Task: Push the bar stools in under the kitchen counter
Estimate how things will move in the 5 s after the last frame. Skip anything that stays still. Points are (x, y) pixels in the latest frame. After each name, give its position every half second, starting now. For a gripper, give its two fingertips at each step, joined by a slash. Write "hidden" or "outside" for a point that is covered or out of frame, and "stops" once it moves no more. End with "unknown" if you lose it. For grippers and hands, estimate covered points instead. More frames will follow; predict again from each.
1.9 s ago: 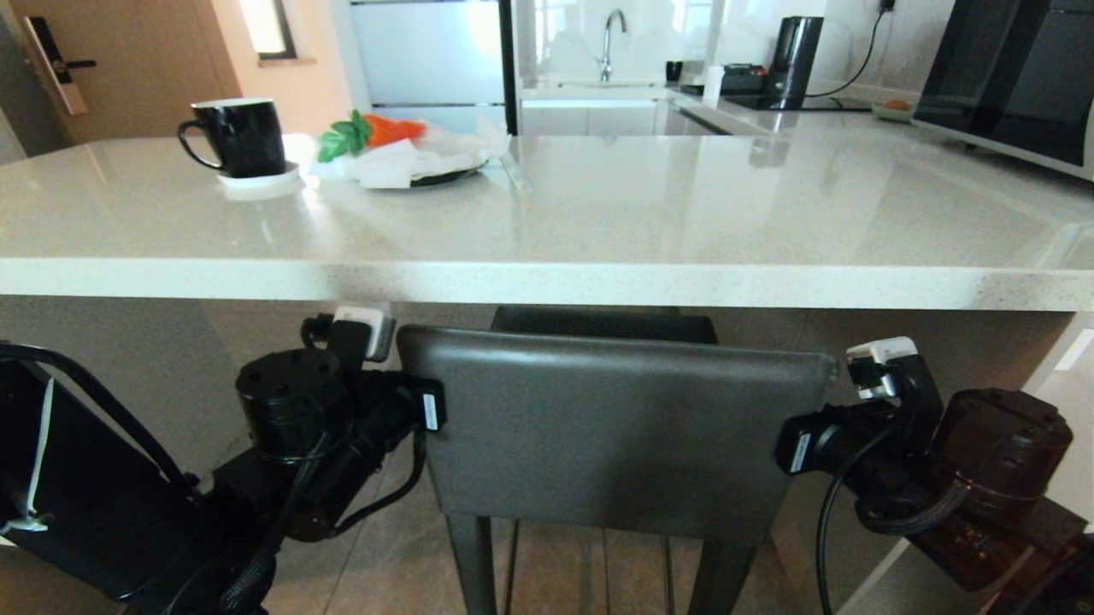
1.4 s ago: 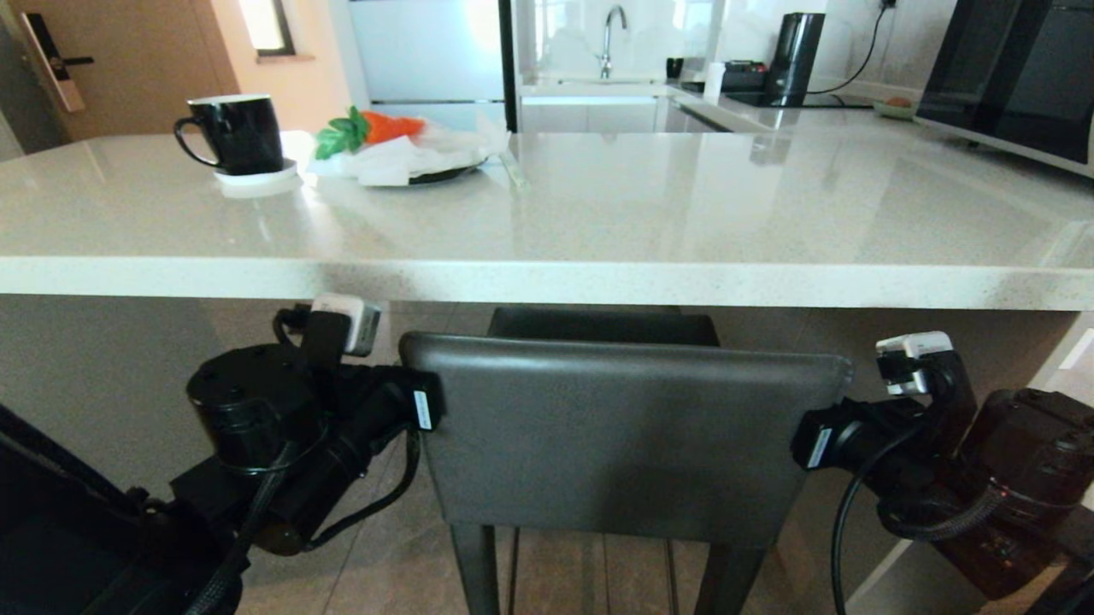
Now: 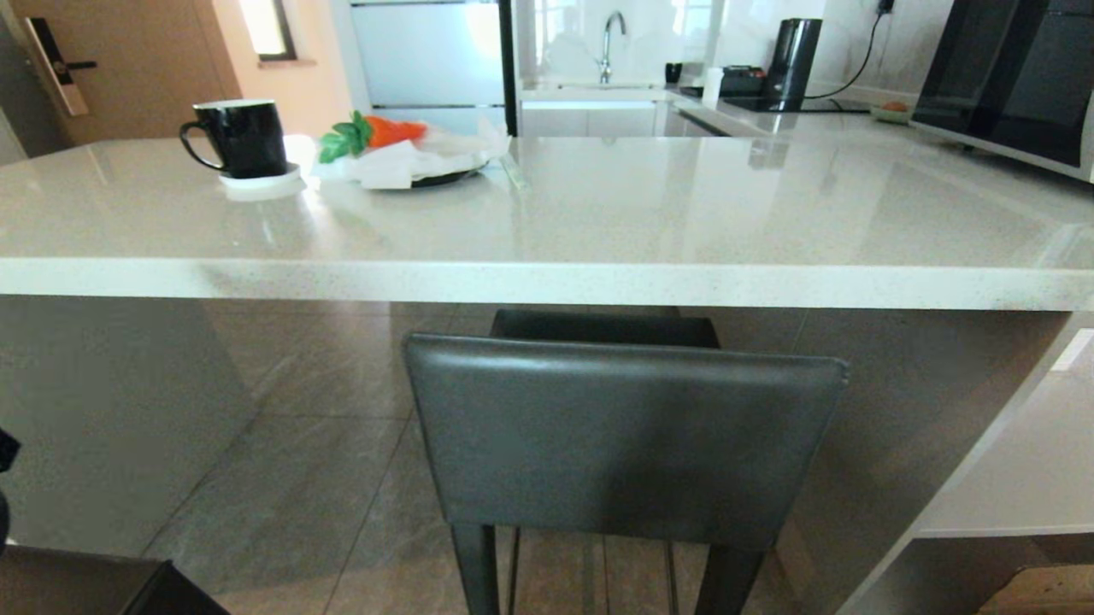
dark grey leather bar stool: (612, 468) (612, 468) (612, 468) (612, 468) (609, 449) (596, 415) (585, 379) (580, 356) (575, 339) (589, 331) (635, 331)
dark grey leather bar stool: (94, 588) (94, 588) (94, 588) (94, 588) (104, 576) (120, 550) (133, 524) (145, 510) (155, 501) (173, 495) (204, 496)

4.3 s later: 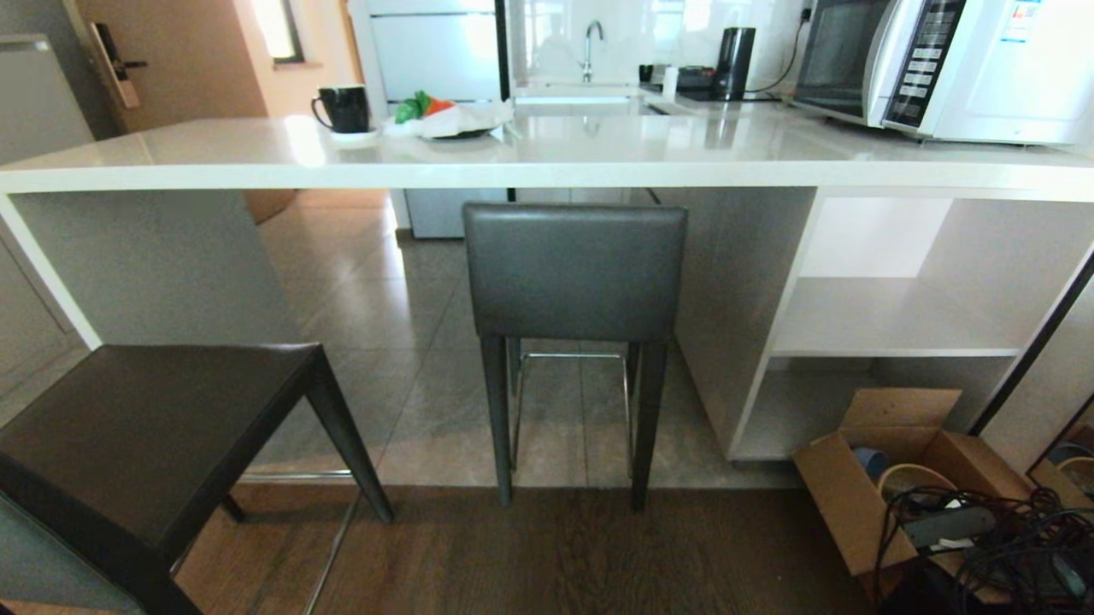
dark grey leather bar stool: (573, 330) (612, 331) (660, 331) (656, 324) (652, 317) (672, 317) (708, 317) (749, 316) (785, 316) (822, 315) (850, 314)
dark grey leather bar stool: (161, 495) (189, 496) (222, 497) (230, 489) (238, 481) (257, 480) (301, 479) (357, 478) (432, 478) (526, 478) (594, 478)

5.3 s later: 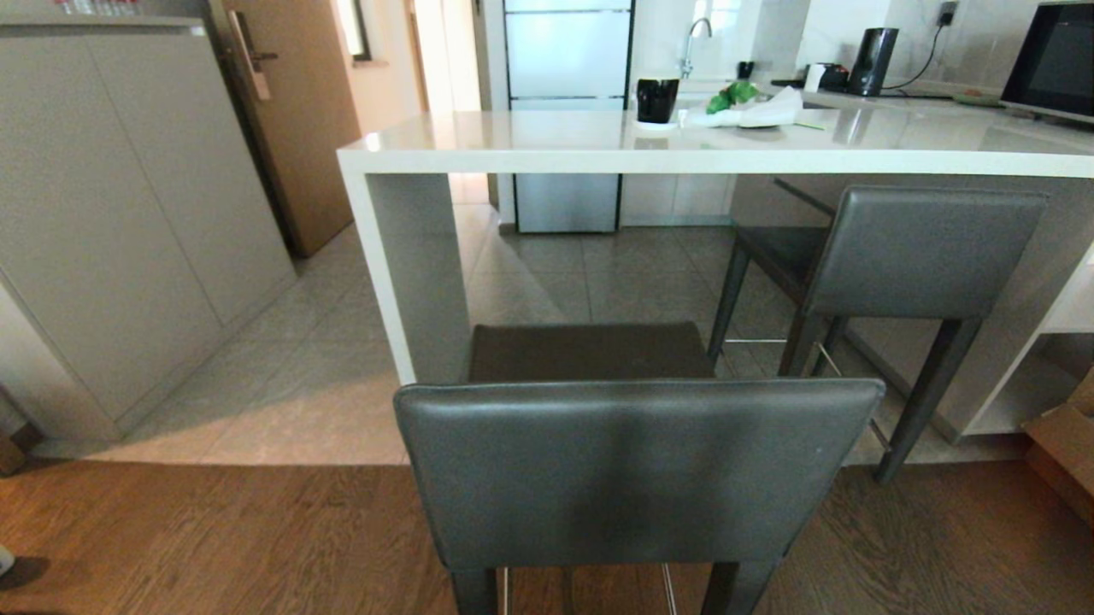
dark grey leather bar stool: (617, 478) (617, 478) (617, 478) (617, 478) (617, 478) (617, 478) (617, 478) (617, 478) (614, 474) (610, 466) (607, 458)
robot's left gripper: outside outside outside outside outside (171, 408)/(174, 408) (347, 365)/(349, 365) (401, 385)/(404, 385) (426, 386)/(428, 387) (455, 386)/(458, 386) (452, 391)/(454, 391)
robot's right gripper: outside outside outside outside outside (1067, 450)/(1071, 450) (914, 368)/(916, 368) (848, 375)/(850, 374) (788, 377)/(791, 377) (752, 365)/(754, 365) (743, 356)/(745, 356)

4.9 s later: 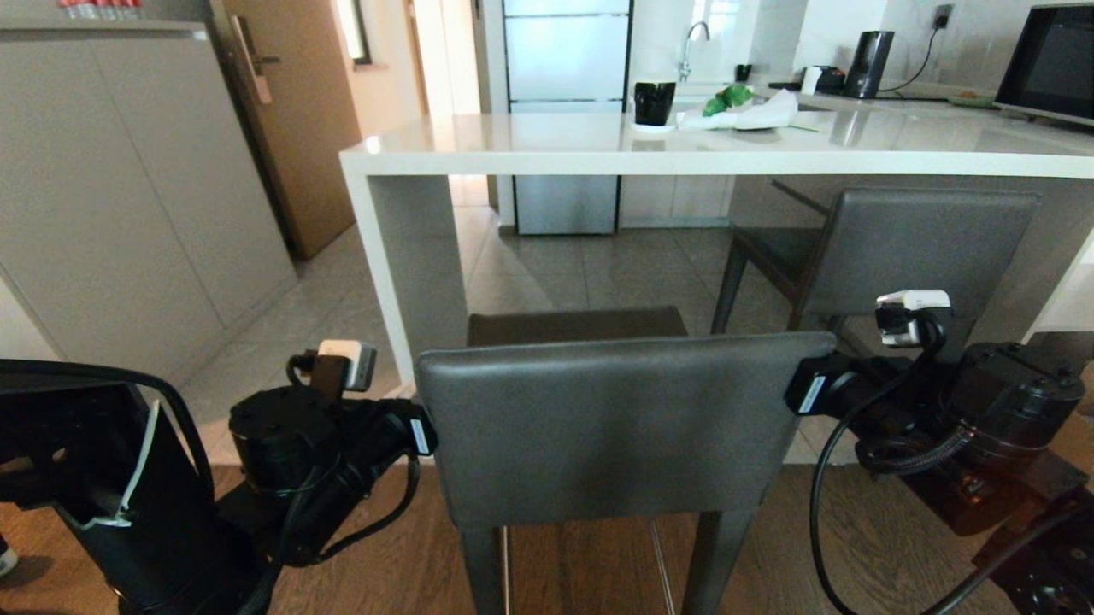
dark grey leather bar stool: (860, 314) (860, 314) (860, 314) (860, 314) (860, 314) (860, 314) (860, 314) (860, 314) (860, 314) (864, 317) (885, 330)
dark grey leather bar stool: (607, 460) (602, 451) (581, 446) (571, 443) (575, 440) (583, 434) (582, 432) (574, 428) stops
robot's left gripper: (454, 393)/(456, 394) (447, 376)/(449, 376) (442, 383)/(445, 383) (442, 387)/(444, 387) (443, 380)/(445, 380) (449, 349)/(451, 349) (457, 338)/(459, 338) (447, 356)/(449, 356) stops
robot's right gripper: (740, 357)/(742, 356) (726, 367)/(728, 367) (692, 356)/(695, 356) (682, 326)/(685, 325) (709, 346)/(711, 345) (714, 365)/(716, 365) (713, 365)/(716, 365) (704, 337)/(706, 337) stops

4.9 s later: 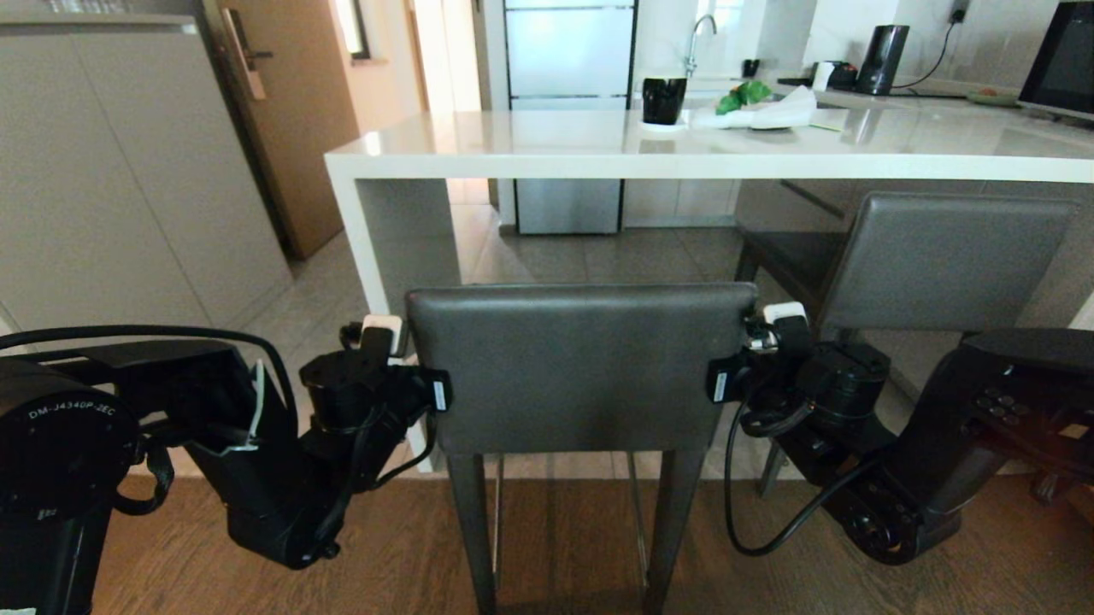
dark grey leather bar stool: (880, 326) (912, 354) (946, 382) (983, 414) (1009, 436) stops
robot's left gripper: (448, 347)/(450, 347) (449, 350)/(451, 350) (449, 350)/(451, 350) (449, 350)/(451, 350) (446, 350)/(448, 350) (420, 375)/(422, 375) (384, 399)/(386, 399) (290, 396)/(293, 396) (93, 394)/(97, 394) outside outside
robot's right gripper: (704, 334)/(707, 333) (704, 334)/(706, 334) (703, 336)/(706, 335) (703, 336)/(705, 336) (703, 341)/(706, 341) (736, 353)/(738, 353) (797, 370)/(799, 370) (885, 362)/(888, 362) (1066, 341)/(1070, 341) outside outside

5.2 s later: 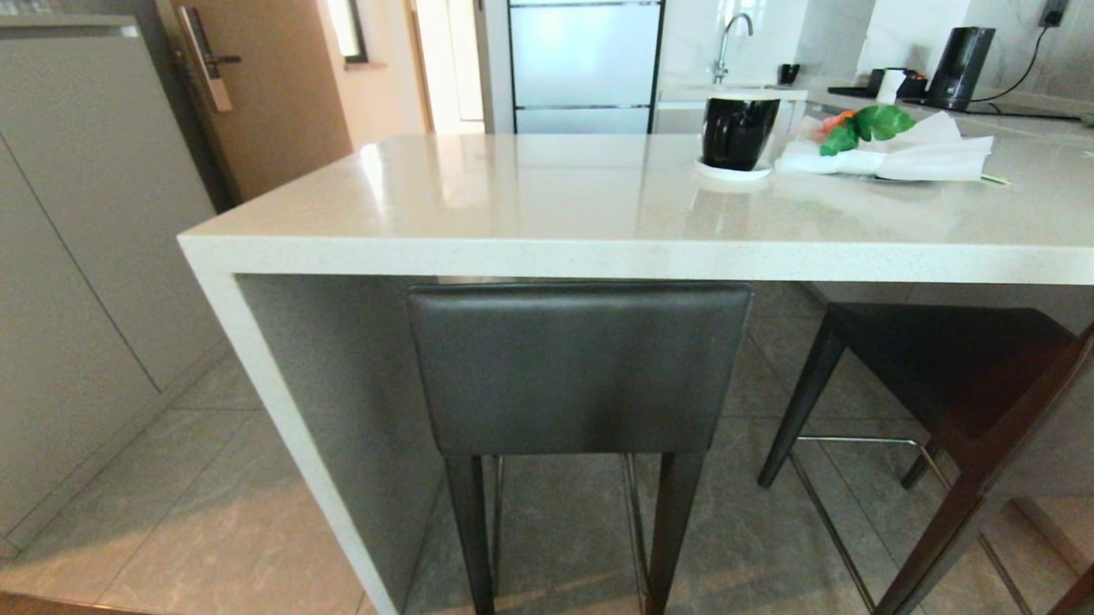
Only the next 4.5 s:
dark grey leather bar stool: (1012, 439) (1012, 439) (1012, 439) (1012, 439) (1012, 439) (1012, 439) (1012, 439) (1011, 438) (1001, 431) (976, 410)
dark grey leather bar stool: (573, 429) (573, 429) (573, 429) (573, 429) (573, 429) (573, 429) (573, 429) (573, 427) (572, 417) (568, 389)

